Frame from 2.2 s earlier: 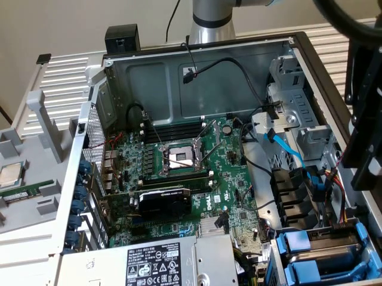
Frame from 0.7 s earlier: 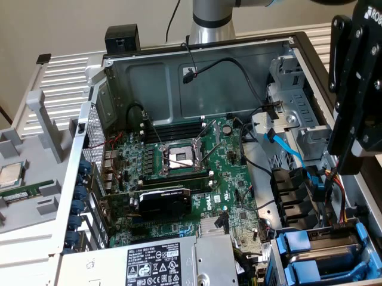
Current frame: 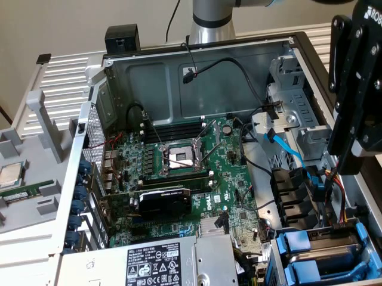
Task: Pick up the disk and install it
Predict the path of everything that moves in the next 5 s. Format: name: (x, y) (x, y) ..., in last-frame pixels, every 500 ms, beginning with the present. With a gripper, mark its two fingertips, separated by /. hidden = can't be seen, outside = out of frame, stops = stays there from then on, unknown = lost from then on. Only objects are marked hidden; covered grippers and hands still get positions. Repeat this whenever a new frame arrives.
black robot gripper: (335, 153)/(347, 173) (335, 153)/(347, 173) (334, 155)/(346, 174) (333, 158)/(345, 178) (329, 163)/(340, 182) (323, 168)/(333, 188) (316, 173)/(326, 193) (310, 178)/(319, 198) stops

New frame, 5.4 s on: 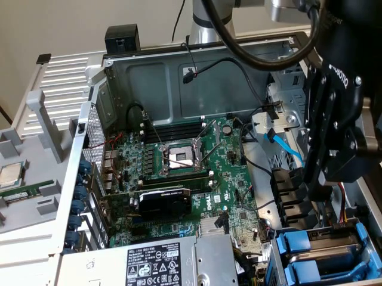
black robot gripper: (310, 181)/(319, 200) (310, 182)/(319, 201) (310, 183)/(319, 202) (310, 184)/(319, 203) (308, 185)/(318, 204) (308, 185)/(318, 204) (309, 188)/(317, 202) (311, 192)/(315, 200) stops

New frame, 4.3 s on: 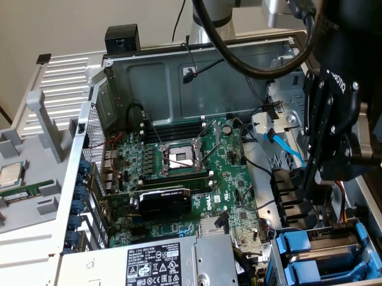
black robot gripper: (311, 192)/(315, 200) (312, 191)/(316, 200) (313, 190)/(318, 199) (314, 190)/(319, 198) (315, 191)/(320, 199) (318, 193)/(322, 201) (319, 194)/(323, 203) (320, 196)/(324, 204) (321, 197)/(325, 205) (322, 198)/(326, 206) (322, 200)/(327, 208)

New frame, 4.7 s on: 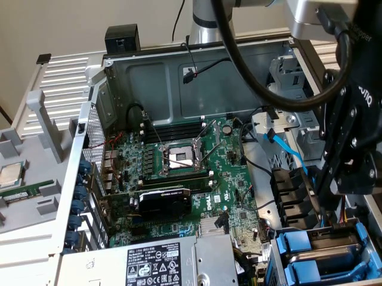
black robot gripper: (322, 198)/(326, 207) (323, 201)/(327, 209) (323, 203)/(327, 211) (323, 204)/(327, 213) (322, 202)/(326, 211) (321, 201)/(325, 210) (322, 201)/(326, 209) (323, 203)/(327, 211) (323, 207)/(327, 215) (322, 211)/(326, 219) (322, 215)/(326, 223)

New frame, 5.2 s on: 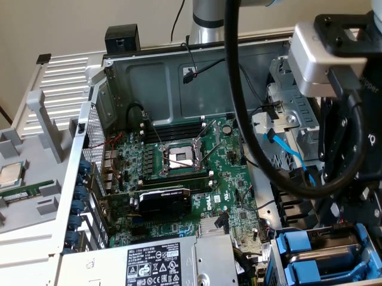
black robot gripper: (322, 217)/(326, 225) (322, 220)/(326, 228) (321, 222)/(325, 231) (321, 224)/(325, 232) stops

